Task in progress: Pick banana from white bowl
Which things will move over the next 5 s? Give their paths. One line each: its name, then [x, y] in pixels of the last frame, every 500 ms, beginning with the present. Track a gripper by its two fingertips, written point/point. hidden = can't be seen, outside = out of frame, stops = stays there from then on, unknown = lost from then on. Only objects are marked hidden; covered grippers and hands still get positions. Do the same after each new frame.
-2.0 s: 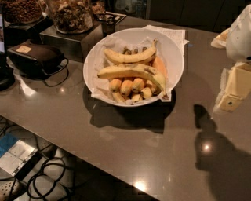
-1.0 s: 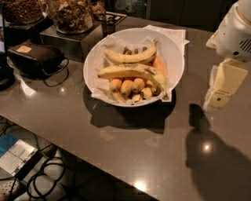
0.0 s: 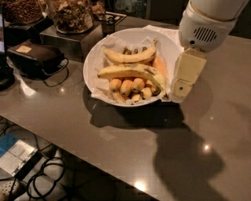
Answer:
robot gripper with cream fingers: [176, 101]/[181, 40] [174, 97]/[178, 40] [170, 91]/[175, 40] [164, 92]/[169, 40] [156, 94]/[159, 41] [149, 89]/[153, 41] [147, 84]/[151, 40] [145, 89]/[150, 45] [144, 93]/[148, 50] [147, 85]/[149, 61] [147, 82]/[149, 66]

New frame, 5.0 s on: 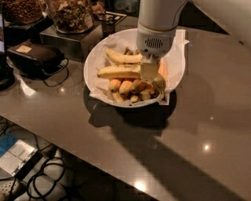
large yellow spotted banana: [135, 75] [137, 75] [137, 74] [138, 73] [138, 73] [136, 75] [134, 76] [129, 76] [118, 77] [108, 77] [97, 78]
robot gripper with cream fingers: [147, 82]/[149, 66] [149, 82]/[151, 66] [149, 79]/[151, 64] [149, 78]/[151, 63] [149, 76]/[151, 62] [146, 76]/[148, 61] [143, 75]/[144, 61] [135, 74]/[136, 59] [119, 74]/[119, 60] [103, 75]/[104, 60] [89, 76]/[91, 61]

